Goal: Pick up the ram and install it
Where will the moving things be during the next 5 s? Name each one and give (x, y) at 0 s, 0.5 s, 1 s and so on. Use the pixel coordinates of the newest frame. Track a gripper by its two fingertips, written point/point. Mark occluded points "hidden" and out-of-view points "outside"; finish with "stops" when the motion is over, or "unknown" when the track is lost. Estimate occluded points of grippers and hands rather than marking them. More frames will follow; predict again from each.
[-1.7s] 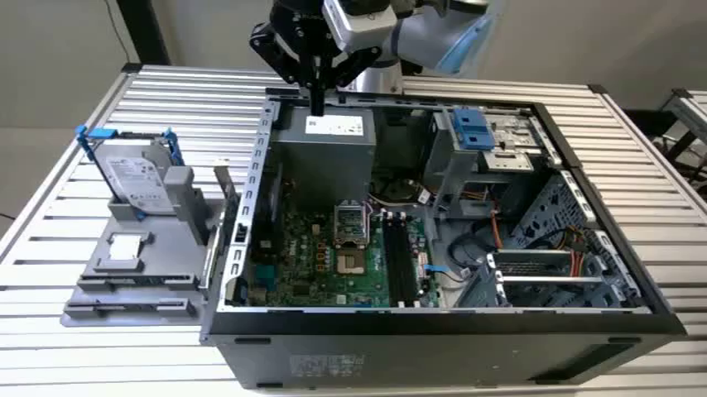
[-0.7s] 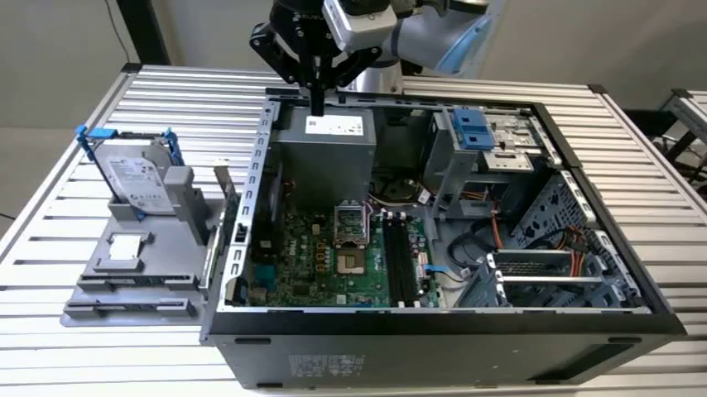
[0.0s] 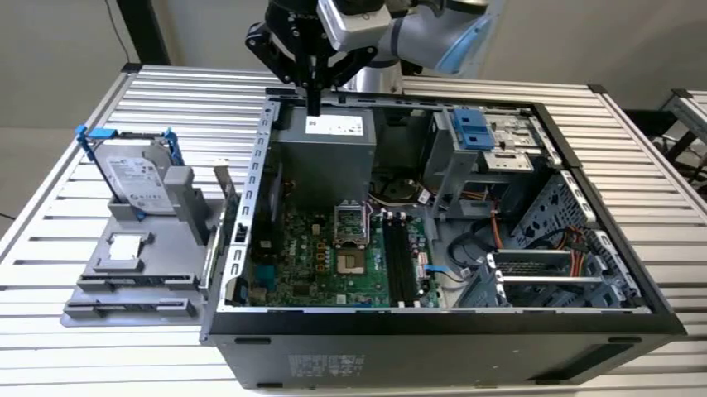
gripper: (316, 112)/(316, 112) (308, 111)/(308, 111) (300, 111)/(300, 111) (286, 111)/(286, 111) (271, 110)/(271, 110) (260, 110)/(260, 110) (247, 109)/(247, 109) (234, 109)/(234, 109) (219, 108)/(219, 108) (204, 108)/(204, 108) (188, 107)/(188, 107)

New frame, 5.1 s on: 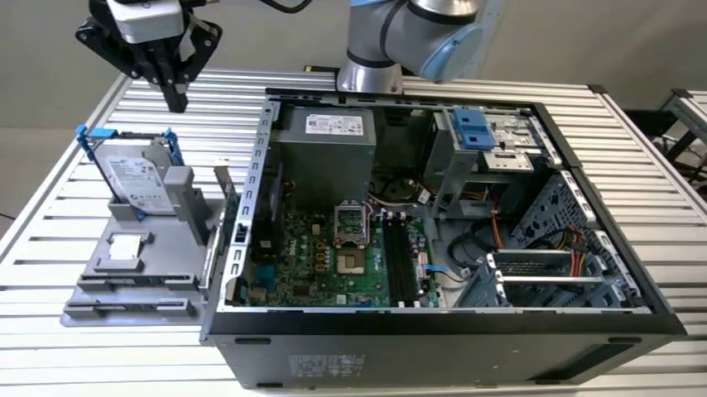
gripper: (185, 107)/(185, 107) (170, 106)/(170, 106) (154, 106)/(154, 106) (138, 105)/(138, 105) (122, 105)/(122, 105) (118, 104)/(118, 104) (114, 110)/(114, 110) (107, 122)/(107, 122) (100, 134)/(100, 134) (94, 146)/(94, 146) (86, 158)/(86, 158)

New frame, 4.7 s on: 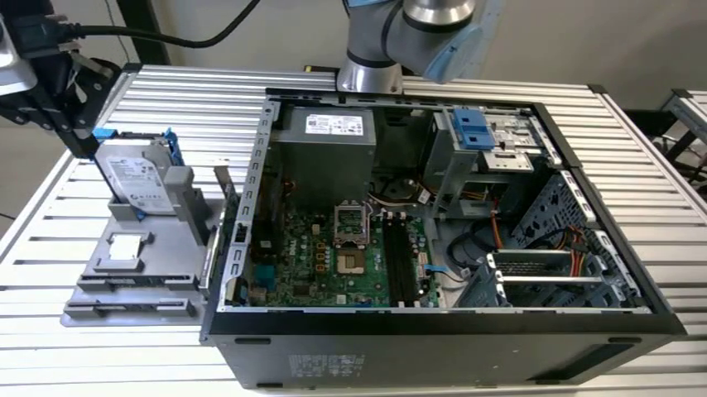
gripper: (91, 151)/(91, 151) (83, 163)/(83, 163) (76, 175)/(76, 175) (68, 188)/(68, 188) (64, 192)/(64, 192) stops

